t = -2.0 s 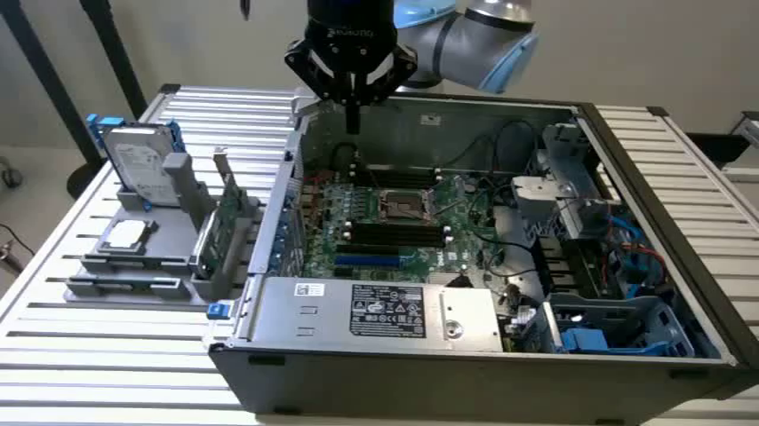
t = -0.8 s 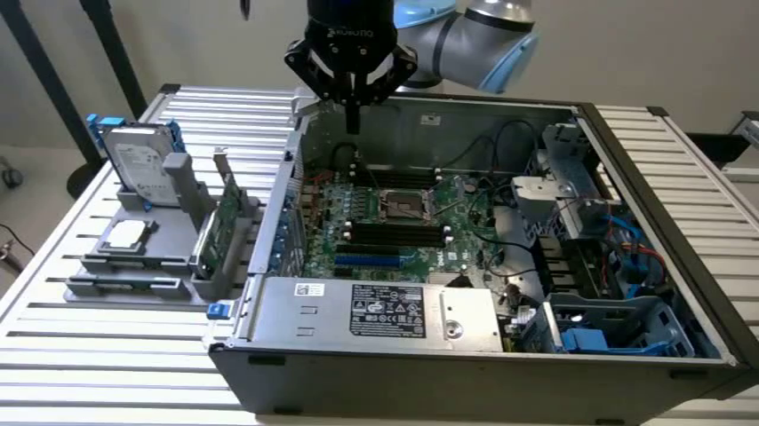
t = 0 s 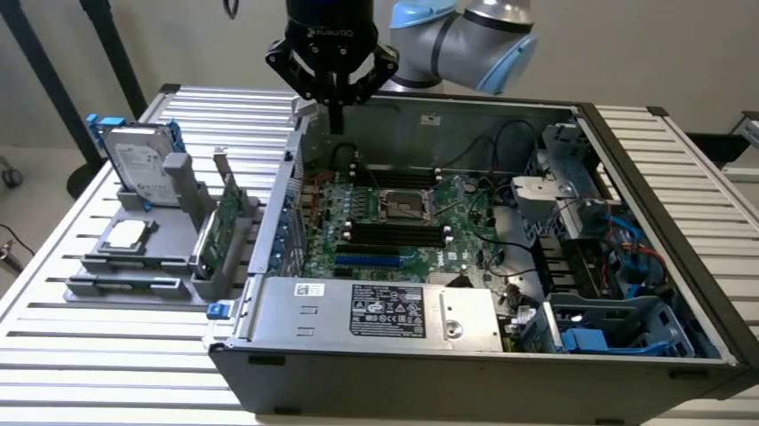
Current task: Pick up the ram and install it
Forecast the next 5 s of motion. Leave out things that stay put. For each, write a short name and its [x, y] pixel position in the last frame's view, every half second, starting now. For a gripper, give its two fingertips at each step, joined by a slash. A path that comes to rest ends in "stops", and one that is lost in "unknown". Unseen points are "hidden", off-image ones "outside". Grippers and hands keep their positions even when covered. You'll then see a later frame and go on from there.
gripper: [342, 130]/[341, 130] [322, 130]/[321, 130] [302, 131]/[301, 131] [282, 132]/[281, 132] [262, 133]/[261, 133] [242, 134]/[241, 134] [222, 135]/[221, 135] [202, 136]/[201, 136] [182, 137]/[181, 137] [162, 138]/[161, 138] [142, 140]/[142, 140]

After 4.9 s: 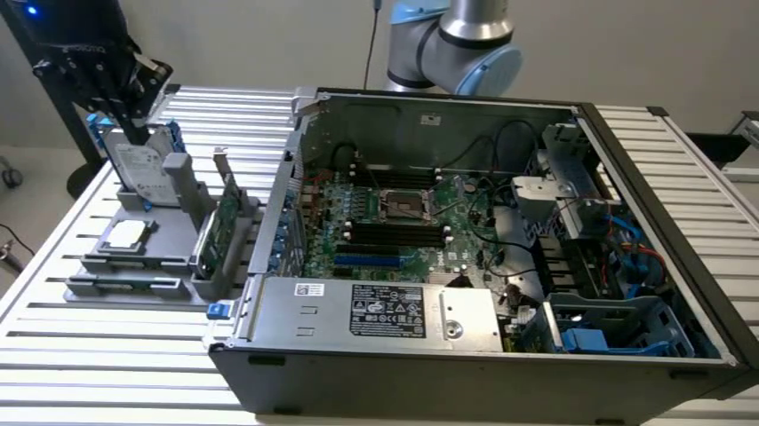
gripper: [146, 140]/[146, 140] [127, 142]/[126, 142] [115, 146]/[114, 146] [108, 152]/[108, 152] [103, 158]/[103, 158] [98, 165]/[97, 165] [92, 172]/[92, 172] [88, 180]/[87, 180] [87, 184]/[86, 184] [87, 187]/[87, 187] [87, 191]/[87, 191]

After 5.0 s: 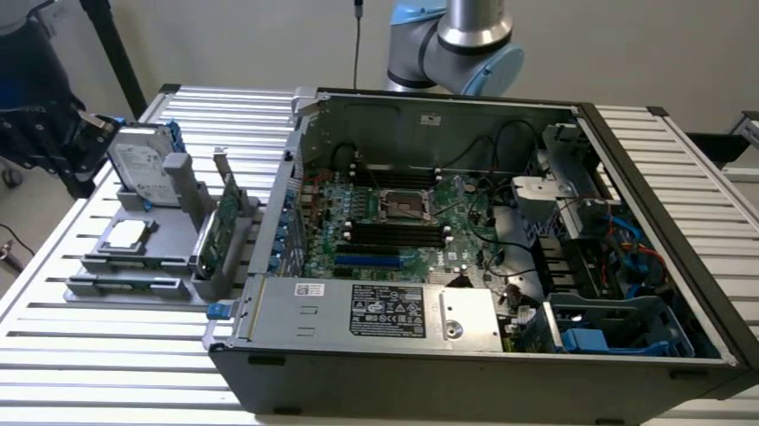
gripper: [87, 191]/[87, 191] [87, 196]/[87, 196] [89, 201]/[89, 201] [94, 206]/[93, 206] [94, 206]/[94, 206] [94, 206]/[94, 206] [94, 206]/[94, 206] [96, 209]/[95, 209] [98, 213]/[97, 213] stops

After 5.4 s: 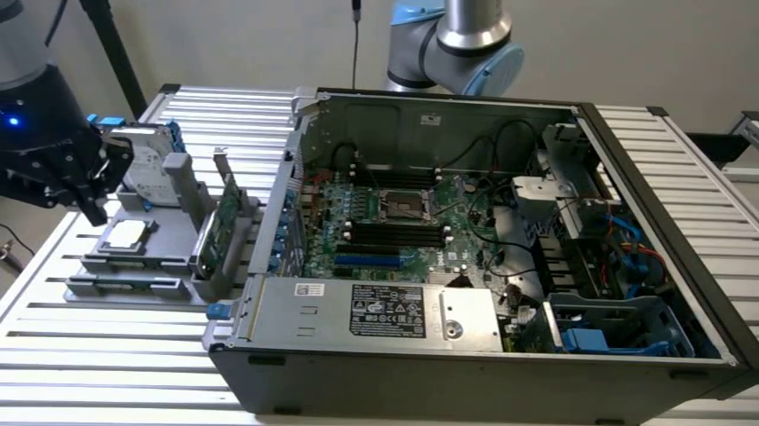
gripper: [101, 220]/[100, 220] [102, 222]/[101, 222] [102, 224]/[102, 224] [103, 226]/[103, 226] [104, 228]/[104, 228] [105, 230]/[104, 230] [105, 231]/[105, 231] [106, 232]/[106, 233] [107, 234]/[107, 235] [109, 237]/[109, 238] [111, 241]/[111, 242]

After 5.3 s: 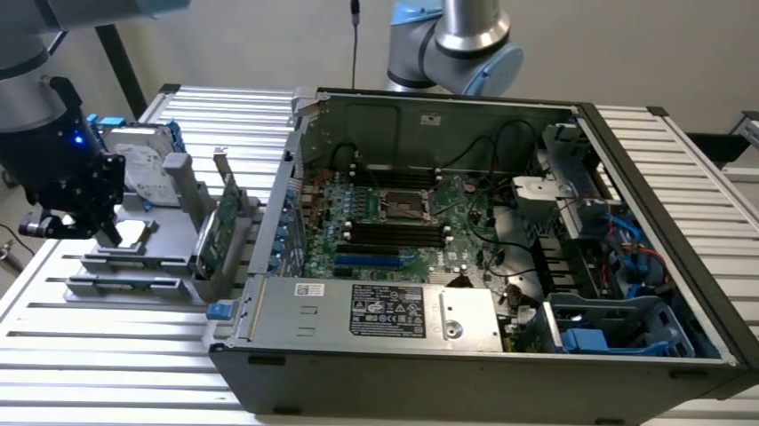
gripper: [112, 244]/[111, 244] [108, 248]/[108, 249] [103, 252]/[102, 252] [106, 252]/[101, 257] [110, 250]/[98, 268] [111, 257]/[99, 275] [114, 262]/[103, 280] [116, 267]/[106, 284] [117, 271]/[107, 289] [121, 275]/[112, 293] [124, 278]/[115, 296]

